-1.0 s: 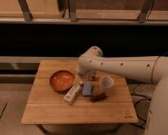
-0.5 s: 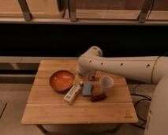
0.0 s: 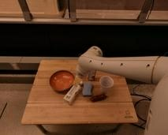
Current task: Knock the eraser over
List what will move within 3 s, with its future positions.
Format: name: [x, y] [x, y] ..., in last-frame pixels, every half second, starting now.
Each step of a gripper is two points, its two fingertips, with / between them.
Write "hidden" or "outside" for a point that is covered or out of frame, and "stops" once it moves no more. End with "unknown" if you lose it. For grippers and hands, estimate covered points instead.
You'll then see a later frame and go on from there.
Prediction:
dark rectangular eraser: [92, 75] [92, 75] [92, 75] [92, 74] [92, 73] [92, 71] [92, 70]
robot gripper: [76, 83]/[79, 82] [76, 83]/[79, 82] [76, 85]/[79, 84] [79, 85]/[81, 85] [83, 79]/[85, 78] [87, 73]/[89, 72] [90, 69]/[92, 69]

